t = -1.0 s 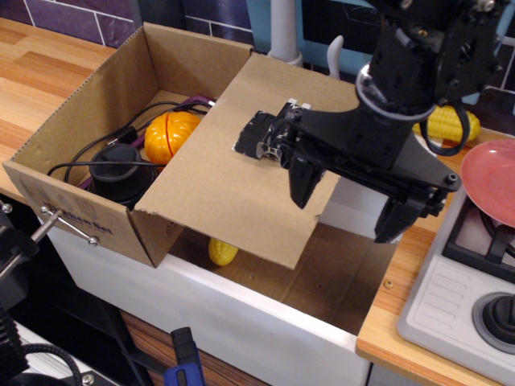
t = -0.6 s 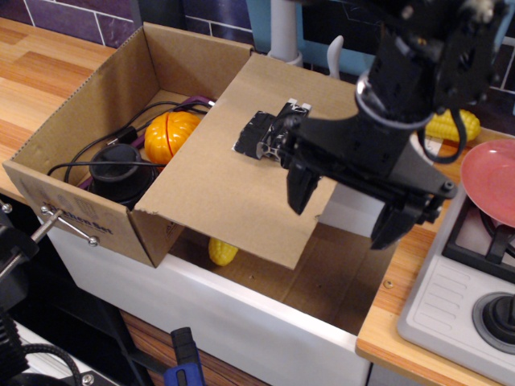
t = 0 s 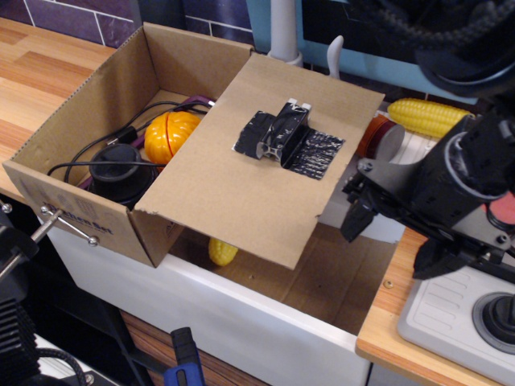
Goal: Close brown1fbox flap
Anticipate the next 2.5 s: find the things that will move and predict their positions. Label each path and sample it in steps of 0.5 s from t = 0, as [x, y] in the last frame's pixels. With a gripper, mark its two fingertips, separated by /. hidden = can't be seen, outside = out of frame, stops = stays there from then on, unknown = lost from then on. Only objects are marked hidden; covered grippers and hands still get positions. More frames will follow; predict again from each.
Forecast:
brown cardboard box flap: [262, 154] [260, 152] [252, 138] [239, 124] [205, 110] [152, 97]
black robot gripper: [348, 240]/[417, 277] [319, 249]/[383, 286] [298, 230]/[353, 275] [267, 203]/[315, 258] [196, 147]/[241, 217] [86, 102]/[115, 180]

